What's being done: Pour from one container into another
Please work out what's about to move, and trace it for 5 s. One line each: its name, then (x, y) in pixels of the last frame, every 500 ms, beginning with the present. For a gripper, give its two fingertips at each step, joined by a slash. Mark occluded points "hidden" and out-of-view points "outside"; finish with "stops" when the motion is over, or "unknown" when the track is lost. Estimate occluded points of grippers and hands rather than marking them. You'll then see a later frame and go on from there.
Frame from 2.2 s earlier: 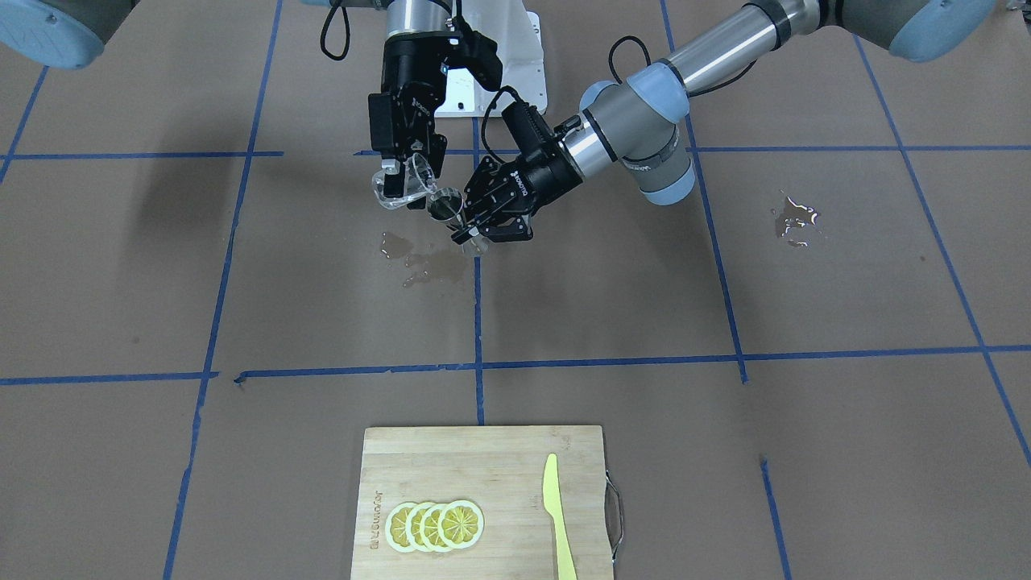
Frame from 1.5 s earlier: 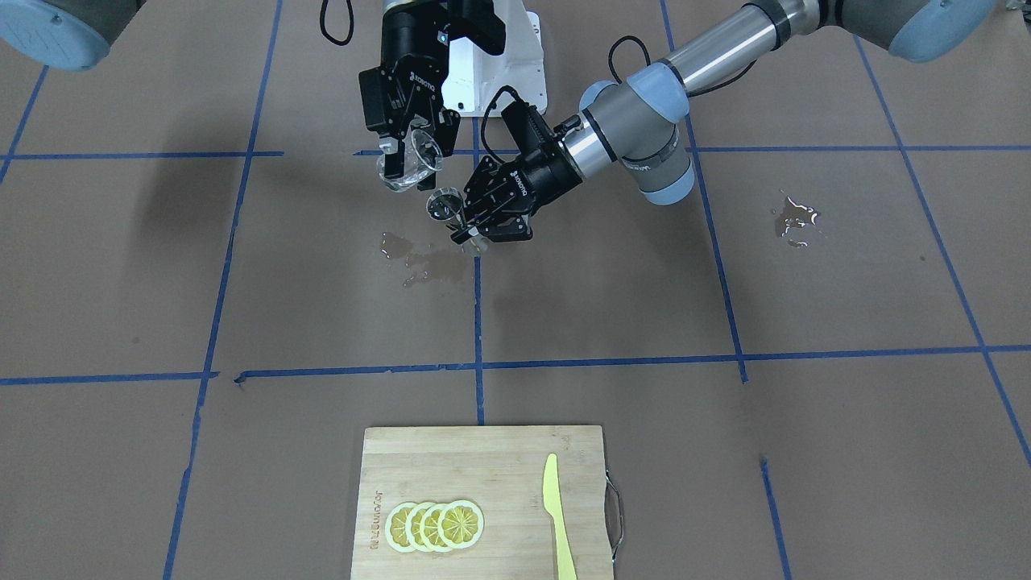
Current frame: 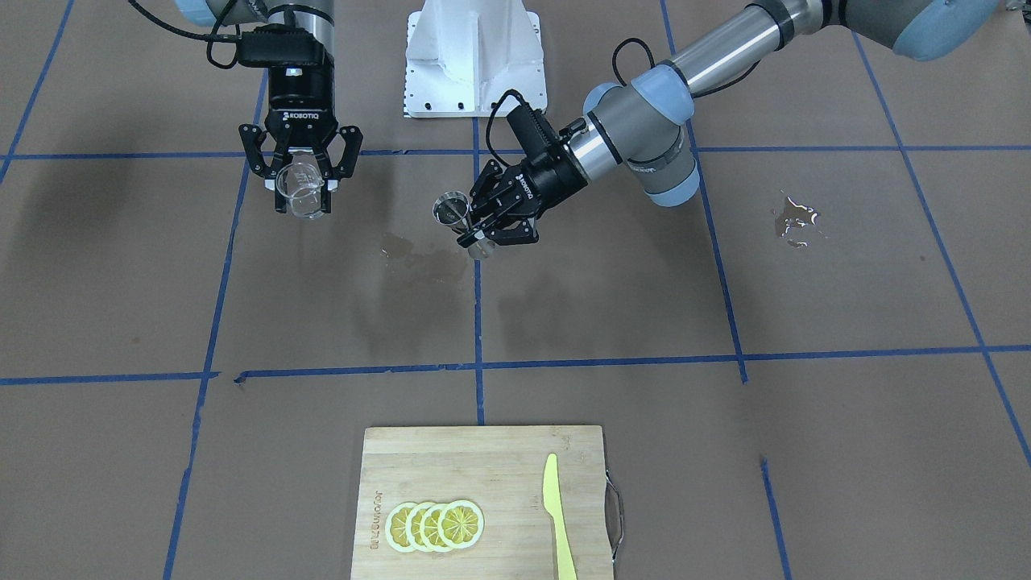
clear glass cup: (301, 190) (287, 194) (274, 199) stops
steel jigger: (464, 224) (467, 220) (470, 215) (551, 216) (655, 219) (750, 224) (824, 227) (808, 220) (793, 212) (776, 210) (759, 211)
robot's left gripper: (460, 243)/(455, 232) (461, 243)/(456, 232) (461, 236)/(455, 224) (520, 235)/(511, 223) (644, 242)/(631, 232) (783, 251)/(768, 245) (847, 249)/(833, 246) (827, 234)/(813, 232) (795, 228)/(782, 227) (778, 230)/(765, 229) (761, 229)/(749, 228)
robot's right gripper: (318, 223)/(278, 222) (276, 236)/(239, 233) (284, 233)/(247, 231) (295, 231)/(257, 230) stops

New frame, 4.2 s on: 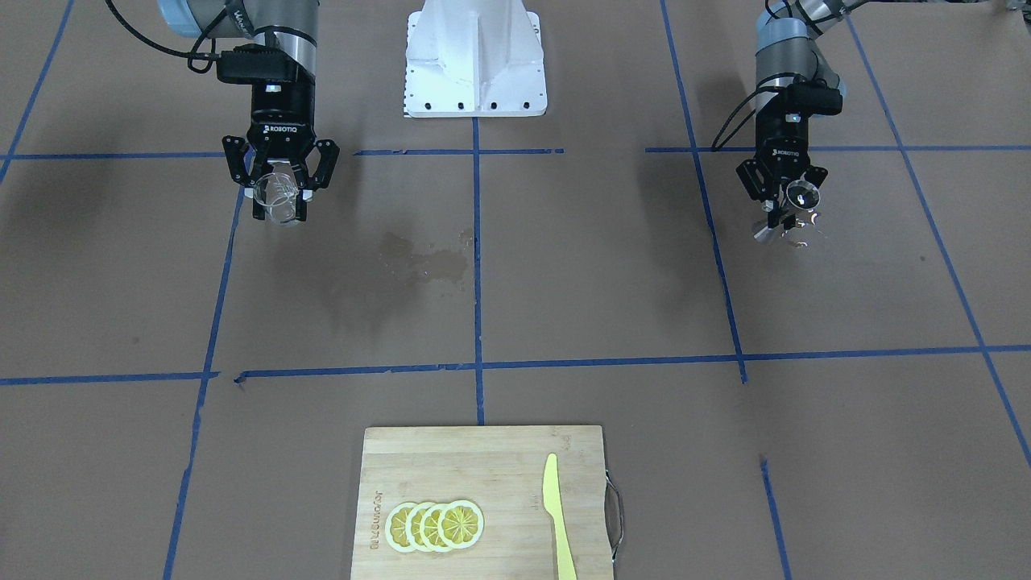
steel jigger: (788, 209) (770, 210) (753, 211) (745, 211) (745, 212) (746, 213) (747, 213) (748, 213) stops
robot's left gripper: (789, 229)/(776, 228) (772, 231)/(760, 229) (755, 228)/(743, 227) (740, 231)/(728, 229) (743, 231)/(732, 230) (747, 231)/(734, 230) (747, 231)/(736, 230) (747, 232)/(735, 230) (746, 231)/(734, 230) (752, 230)/(739, 229) (758, 229)/(746, 228)

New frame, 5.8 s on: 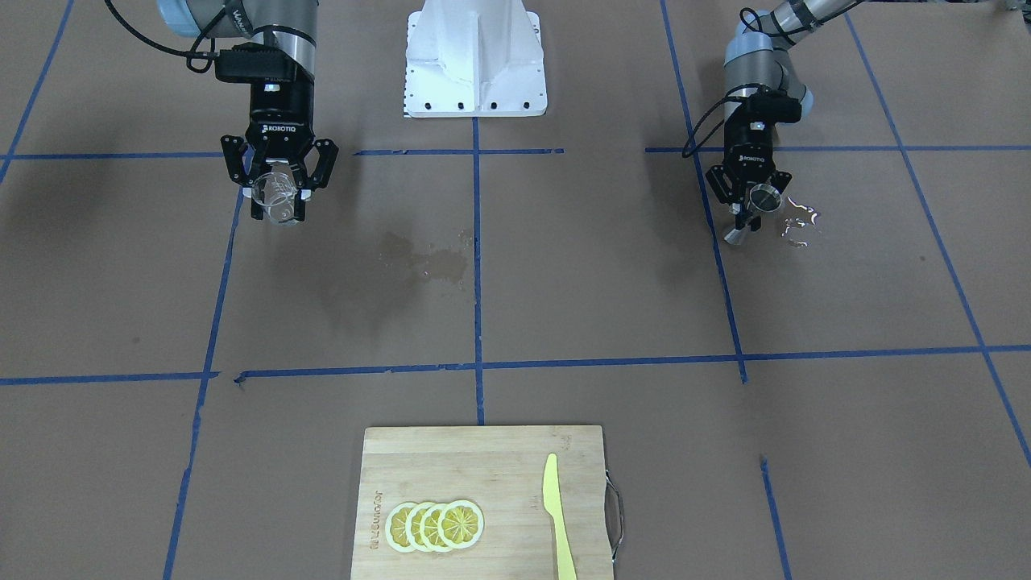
robot's left gripper: (755, 230)/(743, 229) (752, 231)/(739, 230) (753, 232)/(735, 230) (756, 232)/(733, 230) (777, 223)/(725, 218) (788, 211)/(735, 204) (811, 196)/(756, 186) (828, 193)/(767, 179) (882, 213)/(814, 191) (1004, 268)/(924, 249) outside

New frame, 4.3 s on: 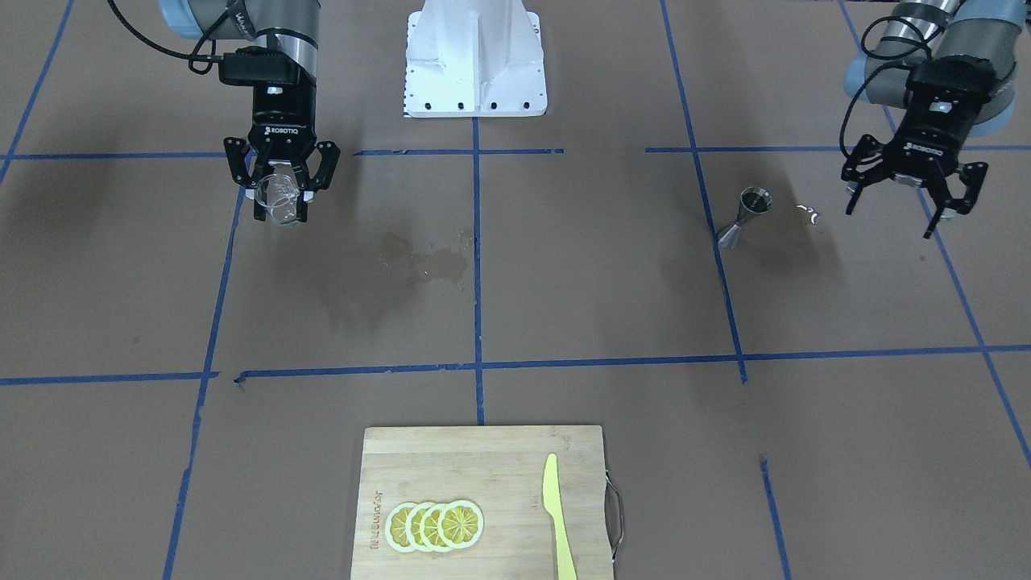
clear glass cup: (280, 197) (281, 196) (281, 196) (282, 195) (283, 195) (286, 194) (278, 201) (254, 218) (230, 235) (218, 244) (212, 249)
robot's left gripper: (949, 247)/(874, 227) outside/(1020, 269) outside outside outside outside outside stops
robot's right gripper: (298, 230)/(261, 229) (299, 229)/(262, 228) (300, 228)/(263, 227) (300, 228)/(263, 227) (301, 227)/(264, 226) (307, 226)/(270, 225) (294, 235)/(259, 236) (250, 252)/(215, 251) (236, 268)/(202, 265) (227, 280)/(195, 278) (217, 283)/(185, 281)

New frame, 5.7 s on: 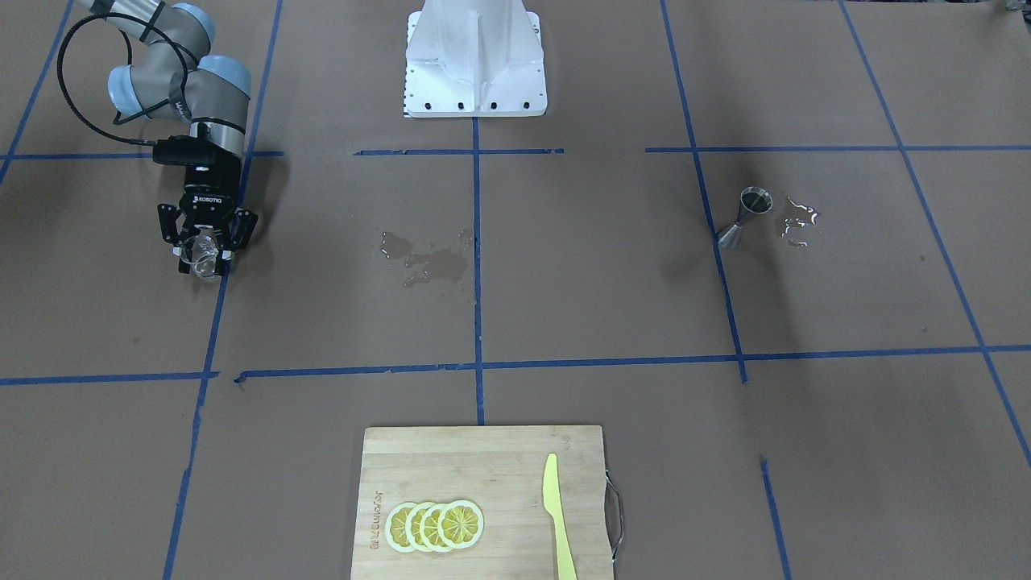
robot's right gripper: (217, 283)/(186, 281) (218, 283)/(187, 281) (220, 282)/(188, 280) (230, 279)/(180, 275) (239, 270)/(179, 266) (231, 250)/(166, 248) (225, 250)/(155, 248) (172, 293)/(94, 294) (68, 315)/outside outside outside

